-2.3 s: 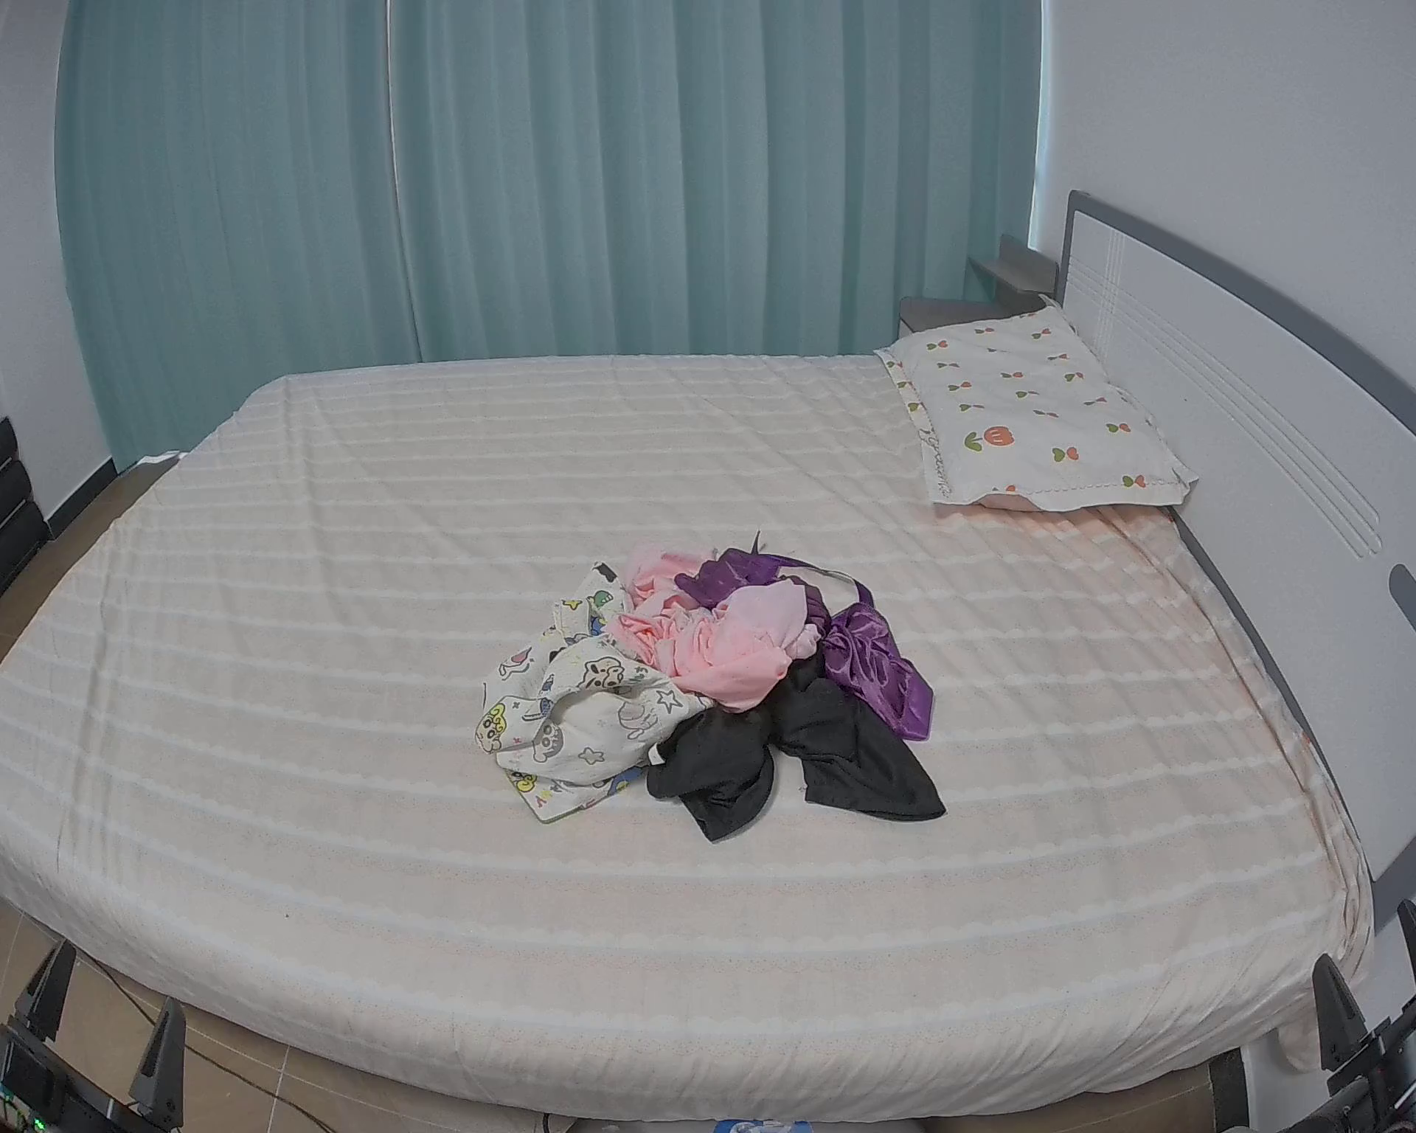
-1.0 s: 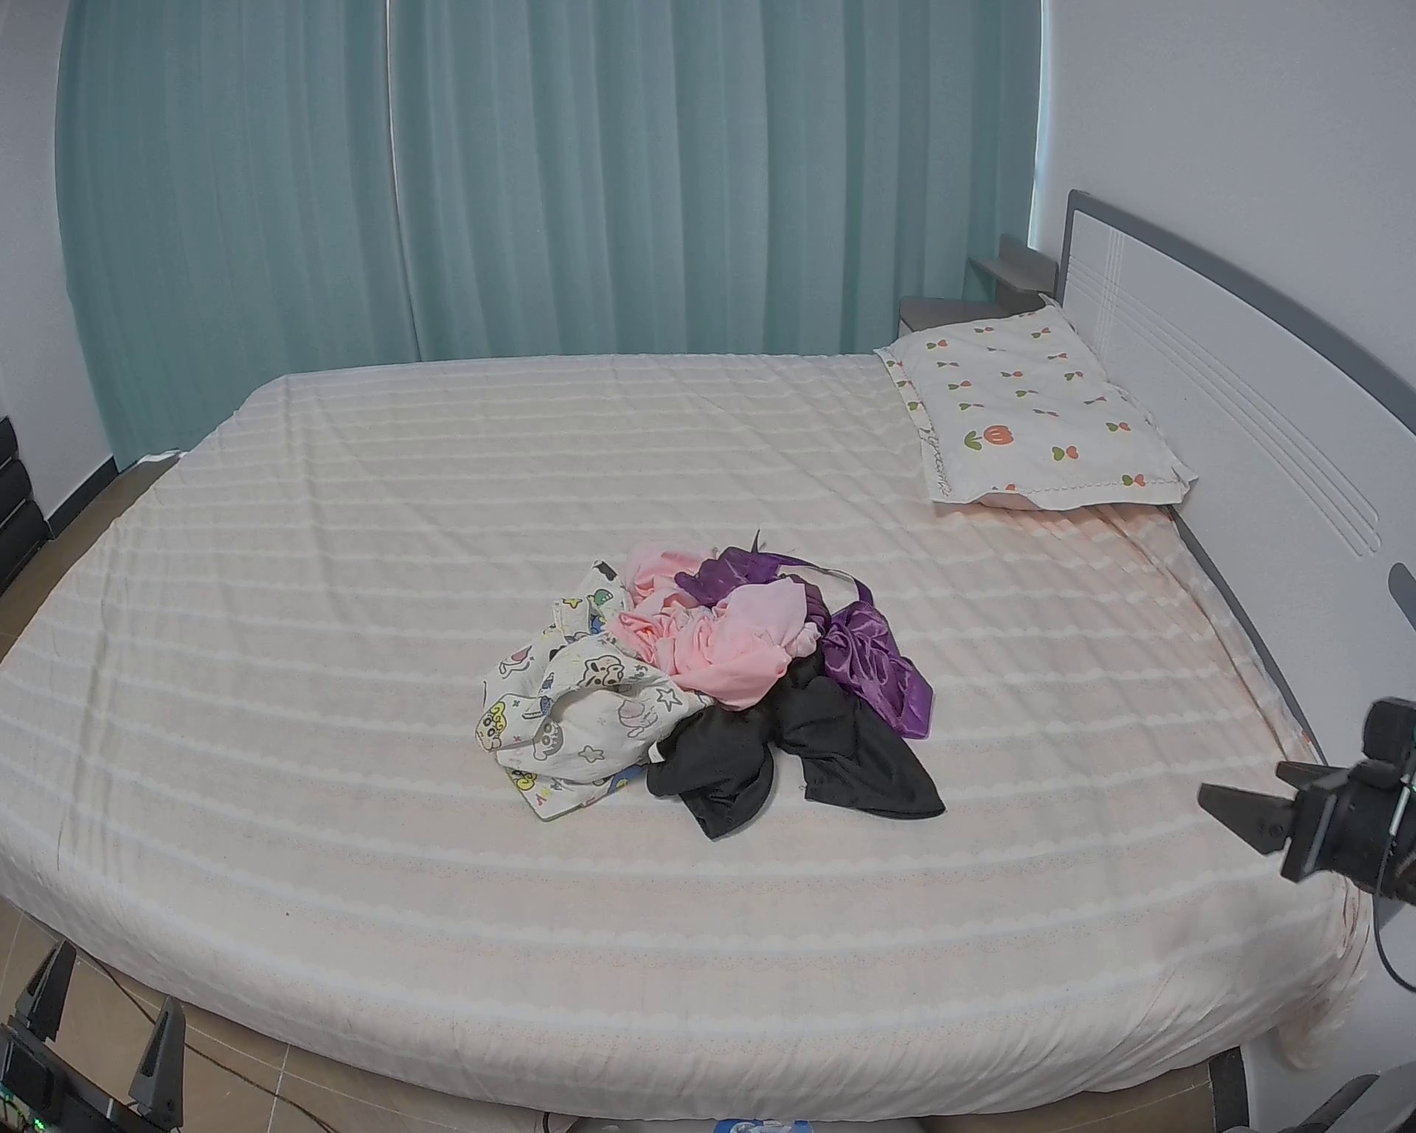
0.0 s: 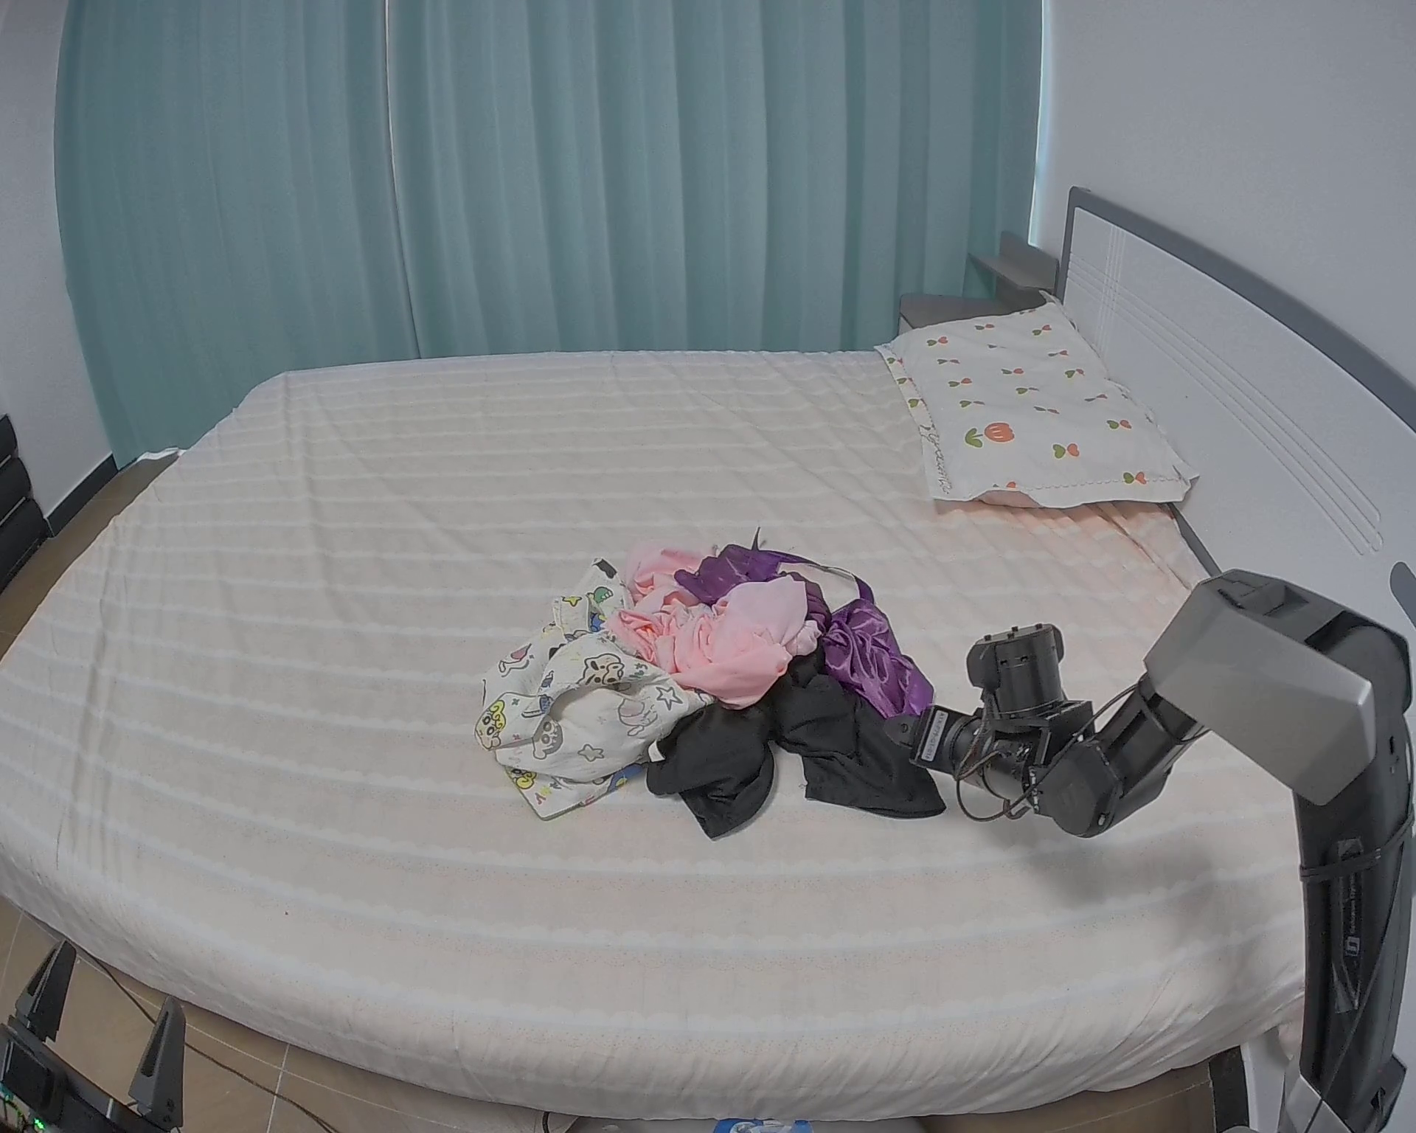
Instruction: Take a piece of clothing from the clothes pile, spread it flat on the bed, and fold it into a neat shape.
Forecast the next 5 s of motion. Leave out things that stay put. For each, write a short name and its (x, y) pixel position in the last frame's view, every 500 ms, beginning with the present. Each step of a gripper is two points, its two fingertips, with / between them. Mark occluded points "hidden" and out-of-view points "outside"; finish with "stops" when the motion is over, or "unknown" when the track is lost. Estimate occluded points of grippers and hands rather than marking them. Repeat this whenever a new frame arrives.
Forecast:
robot's left gripper: (70, 945)/(172, 1001) (70, 945)/(172, 1001) (70, 945)/(172, 1001) (71, 945)/(174, 1002) (32, 898)/(122, 959) (130, 803)/(218, 838) (348, 782)/(453, 766) (575, 814)/(678, 787) (667, 822)/(762, 793) (682, 806)/(777, 777) (707, 799)/(749, 788)
robot's right gripper: (891, 722)/(974, 748) (872, 748)/(952, 770) (847, 760)/(906, 772) (886, 783)/(890, 785) stops

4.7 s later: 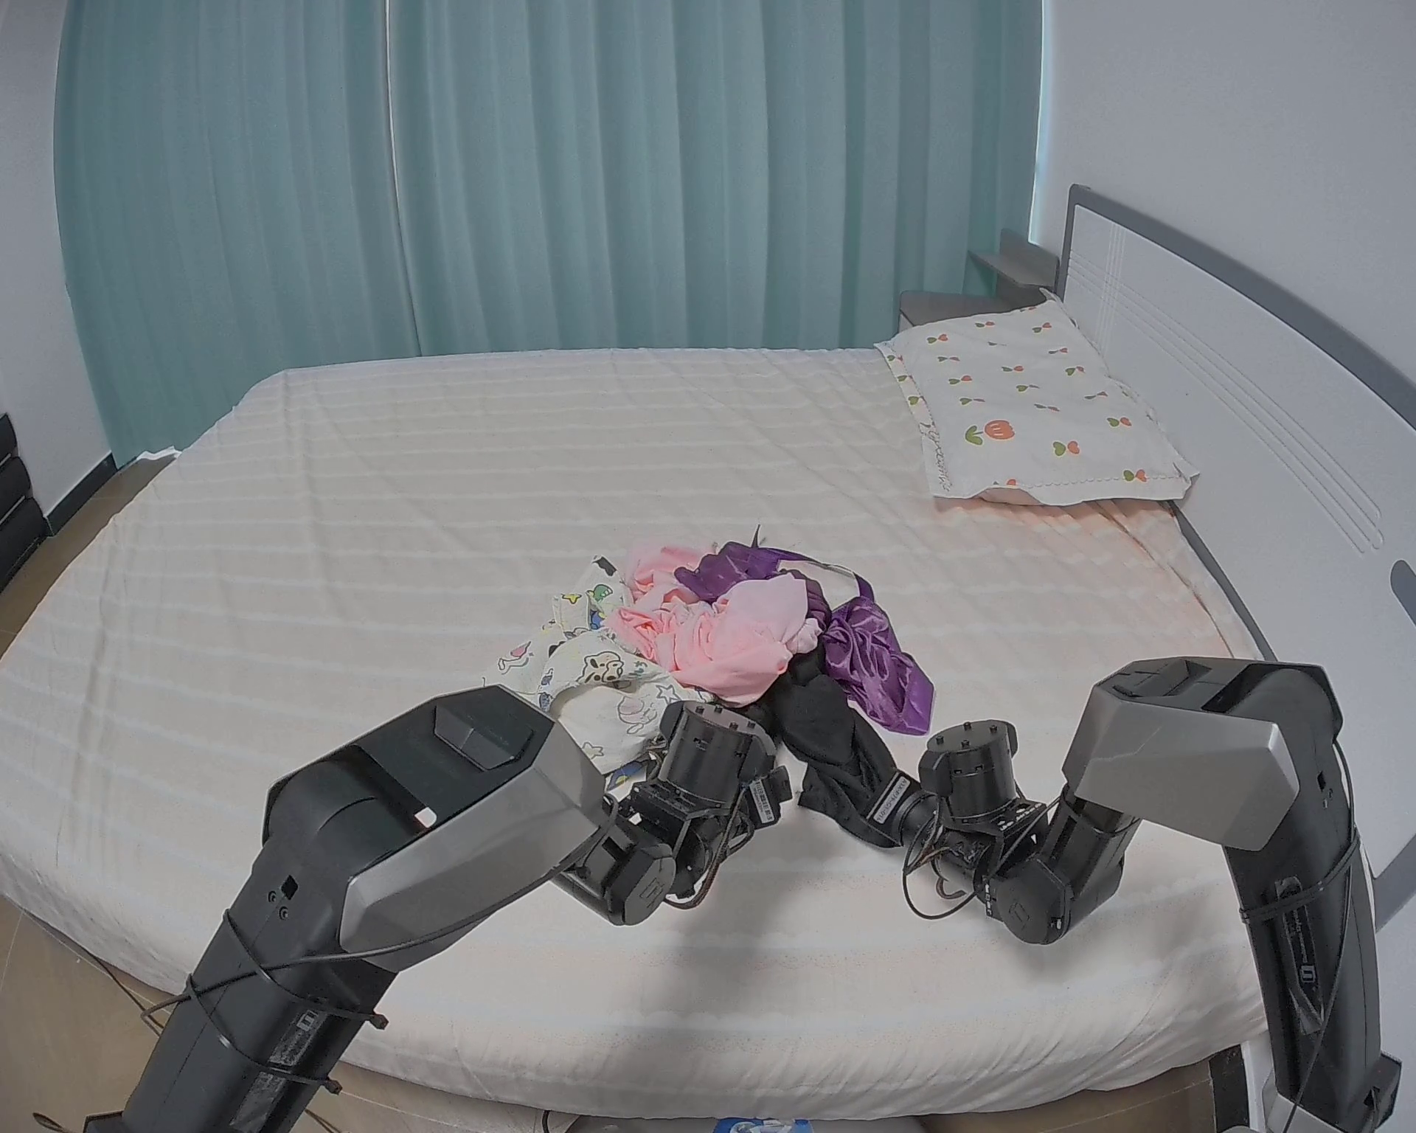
black T-shirt: (785, 752) (785, 752) (784, 755) (774, 759) (753, 776) (726, 808) (737, 828) (736, 821) (733, 801) (747, 801) (766, 798)
robot's left gripper: (685, 800)/(779, 771) (717, 804)/(722, 803) (665, 839)/(670, 837) (631, 771)/(636, 767) (545, 581)/(549, 575) (536, 661)/(540, 655) (613, 732)/(617, 726) (609, 740)/(613, 734) (588, 727)/(592, 721) stops
robot's right gripper: (883, 790)/(887, 793) (882, 792)/(886, 795) (888, 803)/(892, 806) (896, 742)/(900, 744) (995, 519)/(997, 523) (917, 654)/(920, 657) (860, 725)/(864, 727) (870, 715)/(874, 717) (880, 706)/(884, 709) (892, 695)/(895, 698) (889, 696)/(893, 699)

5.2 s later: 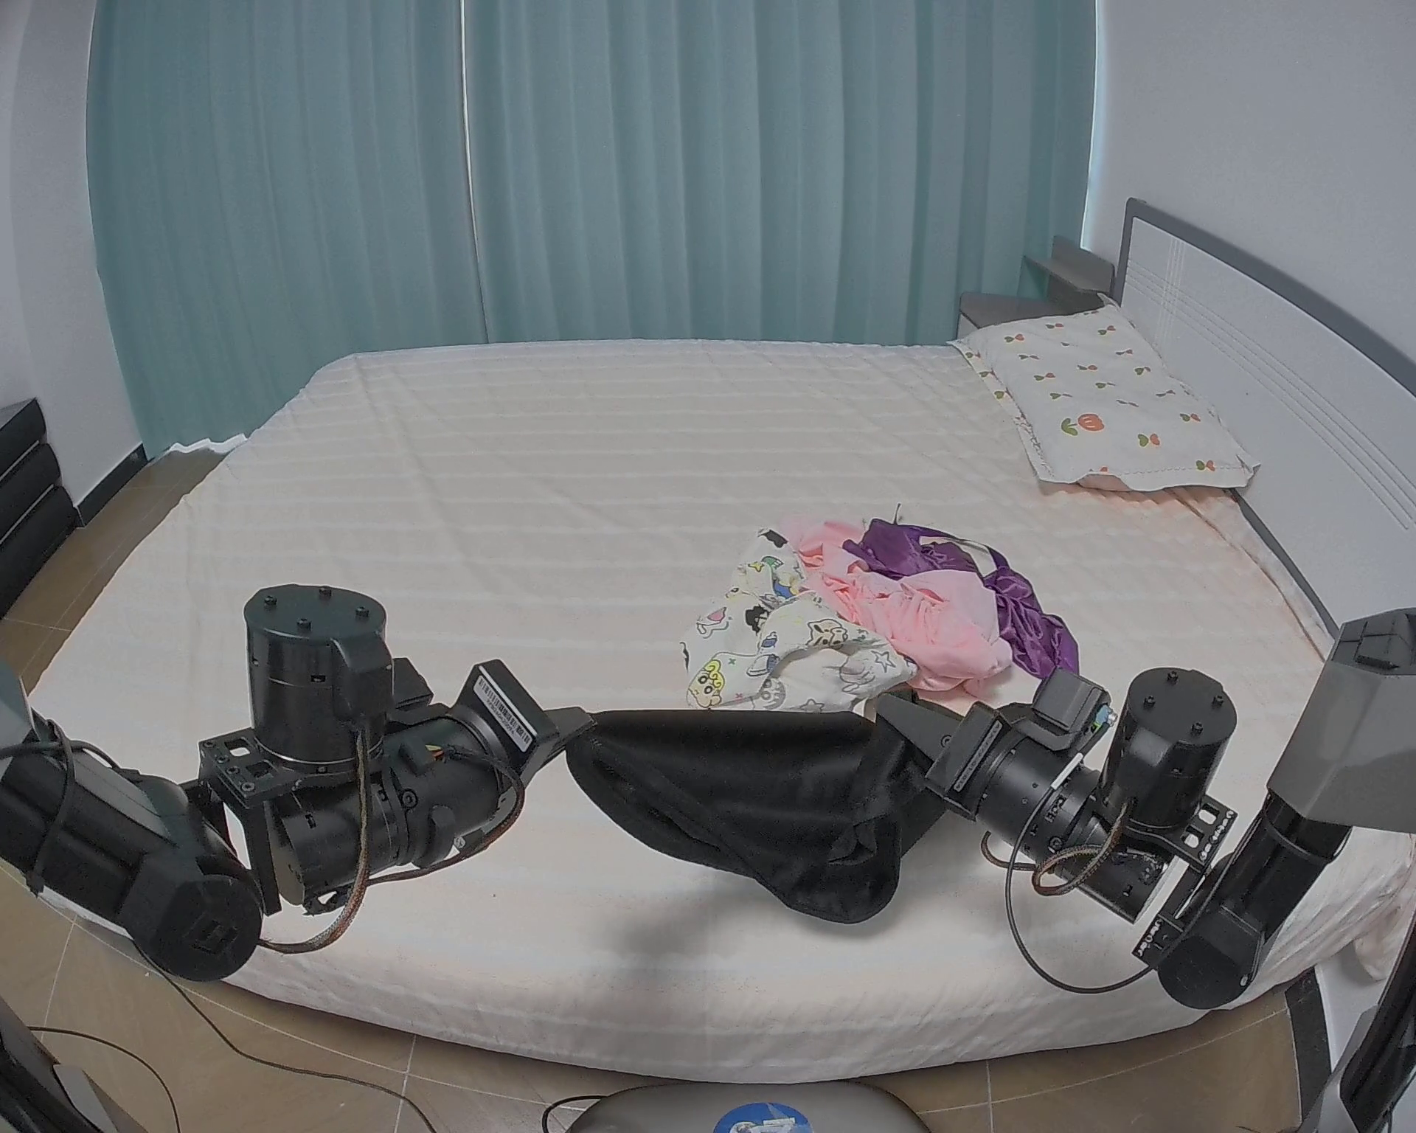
black T-shirt: (774, 797) (790, 805) (797, 812) (804, 818) (809, 820) (813, 822) (828, 772) (851, 687) (865, 656) (863, 693) (841, 765)
robot's left gripper: (584, 724)/(588, 719) (587, 726)/(591, 720) (588, 726)/(592, 721) (588, 728)/(592, 722) (587, 729)/(591, 723) (600, 740)/(604, 734) (562, 721)/(566, 715) (467, 505)/(469, 496) (507, 438)/(510, 430) (550, 483)/(553, 476) (564, 534)/(567, 528)
robot's right gripper: (888, 696)/(892, 699) (884, 699)/(888, 702) (881, 701)/(885, 704) (880, 700)/(884, 703) (887, 697)/(891, 699) (937, 700)/(940, 703) (1057, 688)/(1059, 691) (1228, 257)/(1227, 265) (1184, 182)/(1186, 188) (1126, 302)/(1128, 308) (1048, 426)/(1051, 430)

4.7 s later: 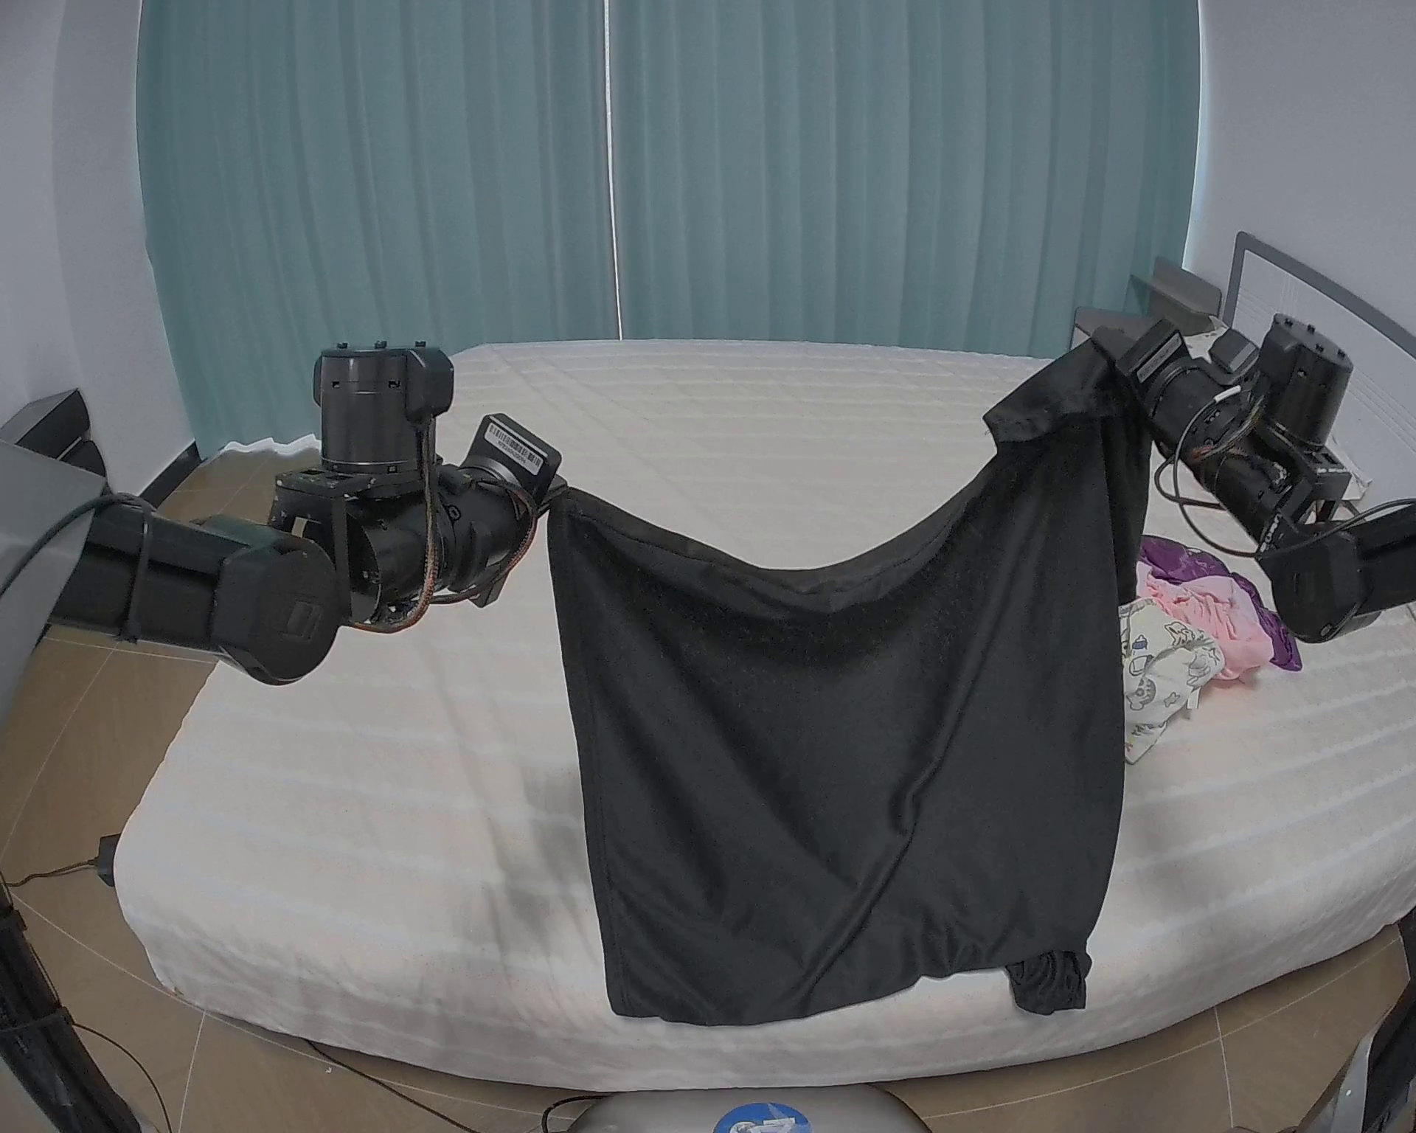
black T-shirt: (854, 721) (832, 794) (841, 856) (841, 856) (841, 856) (841, 856) (841, 847) (837, 827) (792, 823) (735, 831) (712, 836)
robot's left gripper: (555, 495)/(559, 489) (560, 544)/(565, 535) (528, 621)/(578, 535) (511, 720)/(569, 634) (516, 776)/(562, 675) (525, 824)/(571, 722) (525, 833)/(572, 733) (531, 832)/(578, 731) (536, 833)/(583, 733) (517, 855)/(582, 776) (447, 946)/(543, 919)
robot's right gripper: (1093, 345)/(1096, 350) (1027, 458)/(1032, 464) (971, 572)/(1028, 628) (1013, 620)/(1068, 678) (1069, 657)/(1111, 729) (1085, 690)/(1123, 764) (1083, 696)/(1122, 769) (1083, 695)/(1121, 769) (1081, 696)/(1120, 769) (1062, 711)/(1104, 782) (1049, 724)/(1094, 794)

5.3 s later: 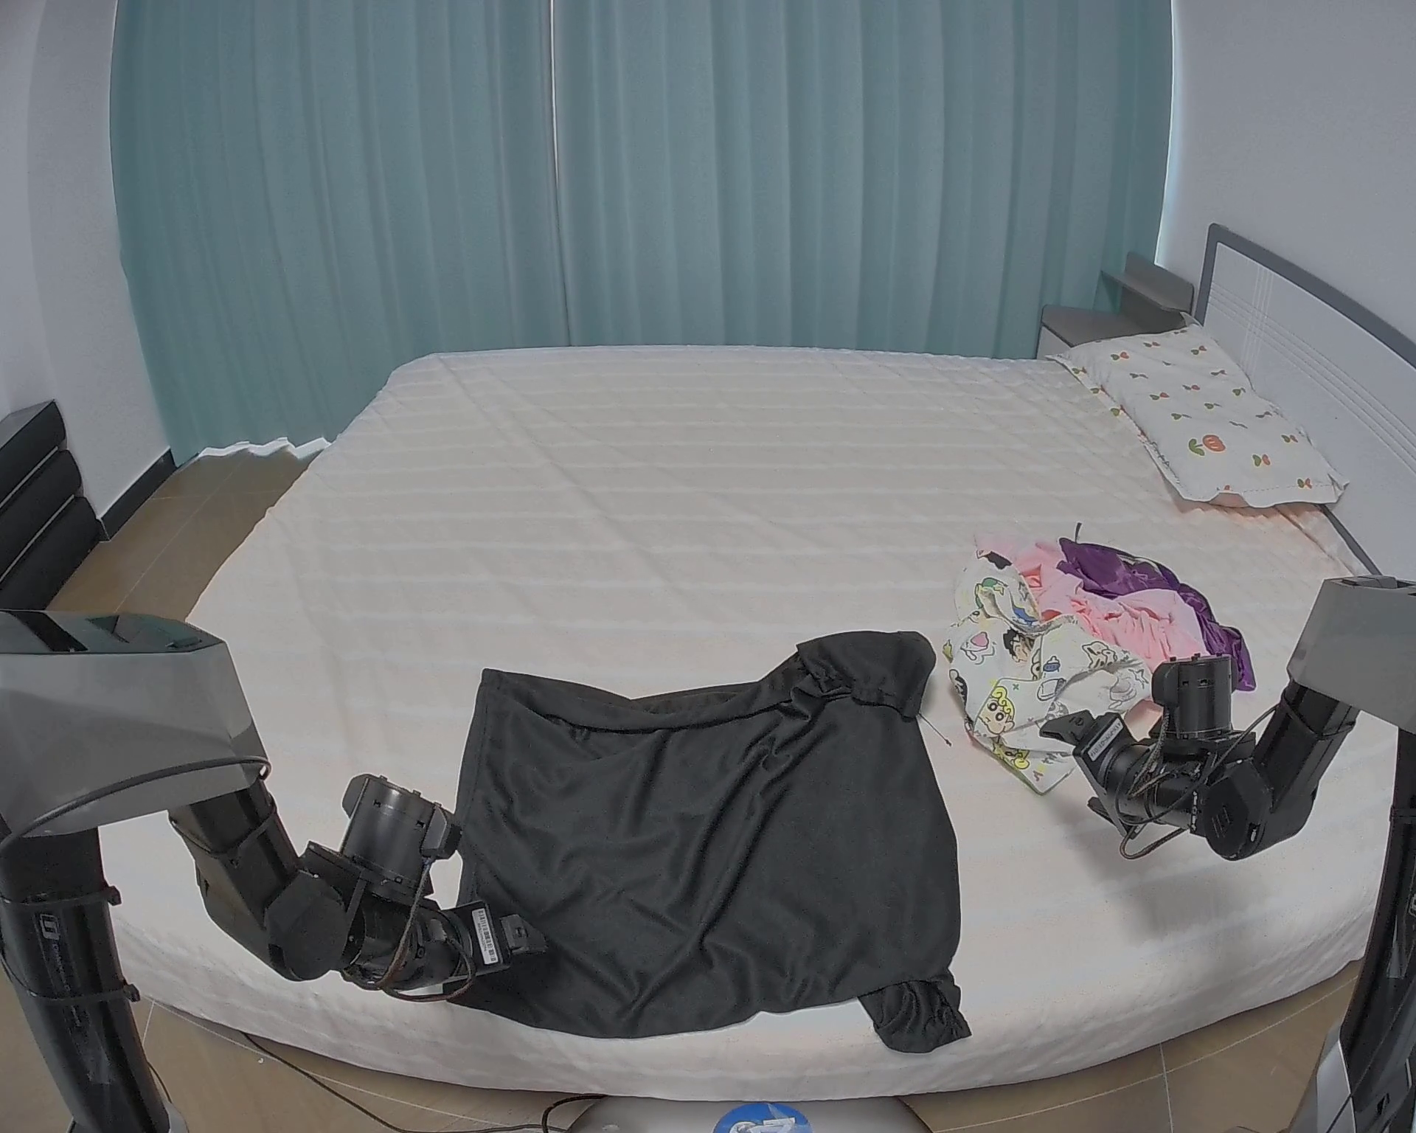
black T-shirt: (712, 839) (712, 839) (712, 834) (689, 831) (679, 830) (679, 830) (681, 830) (685, 823) (696, 842) (706, 866) (706, 878)
robot's left gripper: (443, 966)/(540, 943) (442, 980)/(539, 966) (415, 974)/(421, 973) (304, 929)/(309, 929) (278, 920)/(284, 919) (280, 922)/(286, 922) (283, 926)/(288, 925) (283, 959)/(289, 959) (286, 966)/(292, 967) (286, 996)/(292, 998) (258, 991)/(361, 1016)
robot's right gripper: (1048, 725)/(1092, 796) (1046, 727)/(1091, 797) (1041, 730)/(1087, 800) (1021, 746)/(1070, 814) (934, 804)/(1001, 853) (884, 829)/(962, 859) (932, 841)/(937, 843) (1014, 816)/(1019, 817) (1087, 830)/(1091, 831) (1127, 839)/(1132, 840) (1064, 853)/(1092, 856)

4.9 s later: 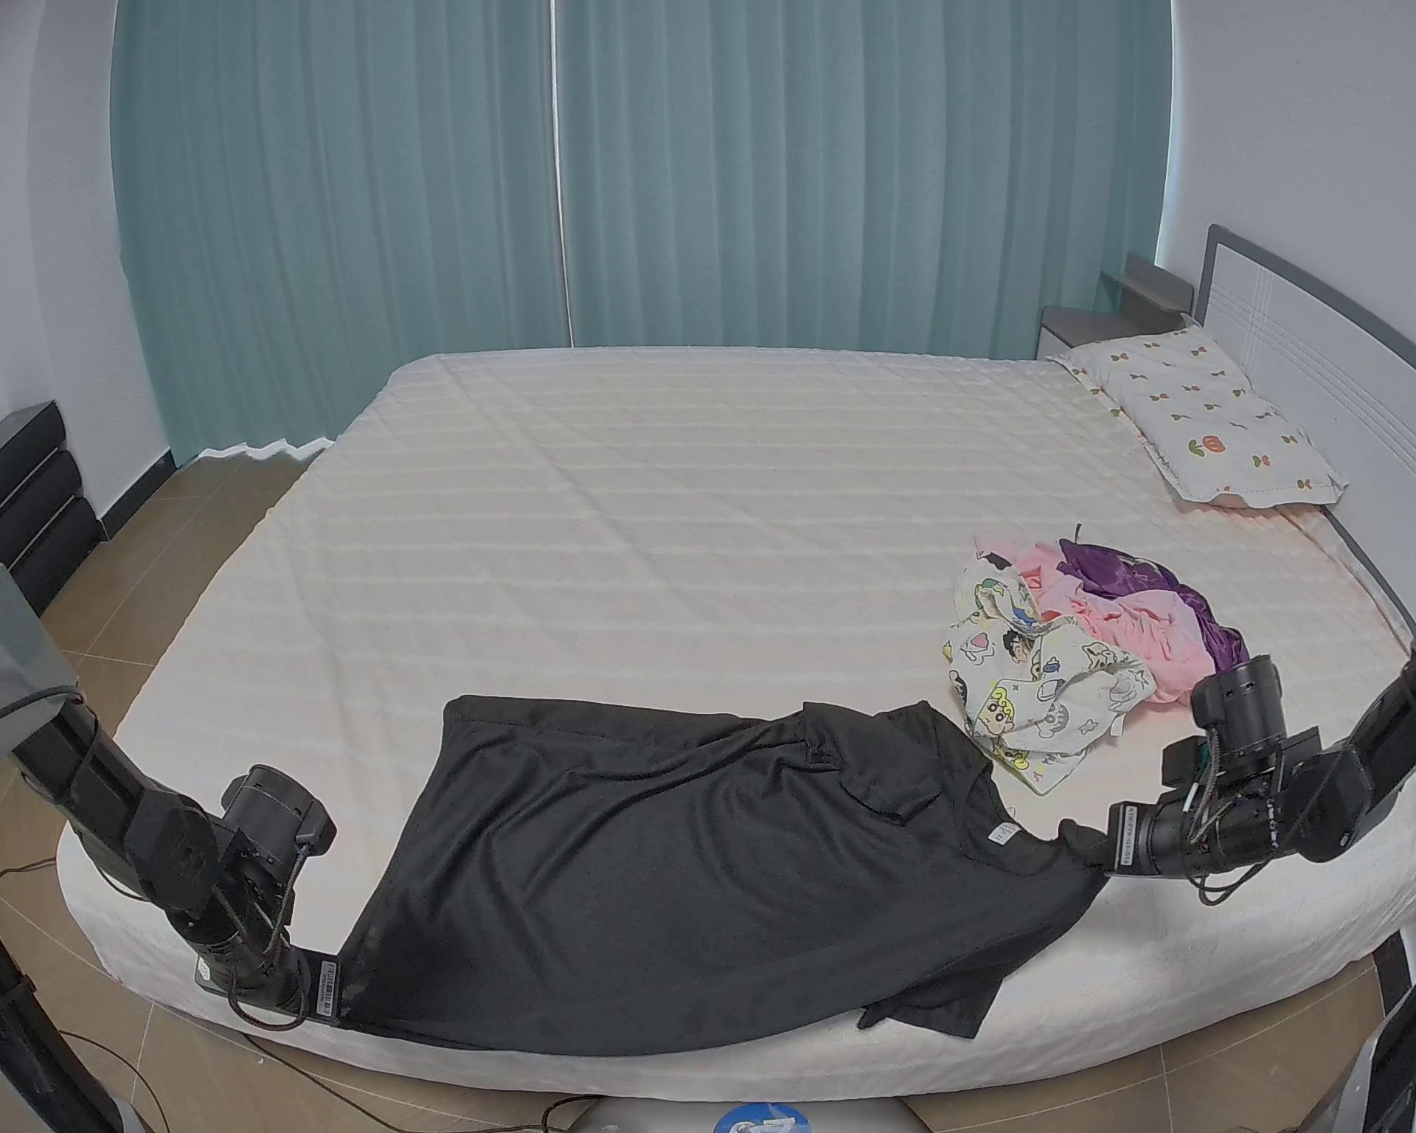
black T-shirt: (706, 876) (708, 887) (708, 887) (708, 907) (708, 921) (708, 920) (711, 916) stops
robot's left gripper: (265, 995)/(341, 1015) (296, 940)/(398, 931) (339, 888)/(432, 855) (353, 887)/(437, 846) (355, 889)/(438, 847) (351, 887)/(433, 844) (347, 885)/(428, 843) (346, 885)/(427, 842) (344, 881)/(424, 836) (343, 879)/(422, 834) (358, 834)/(427, 773)
robot's right gripper: (1087, 853)/(1095, 854) (1003, 789)/(1081, 818) (940, 756)/(1011, 807) (876, 751)/(946, 802) (854, 763)/(926, 812) (870, 789)/(951, 822) (873, 810)/(934, 829) (902, 752)/(906, 754) (902, 602)/(906, 604) (879, 575)/(949, 617) (897, 677)/(971, 719)

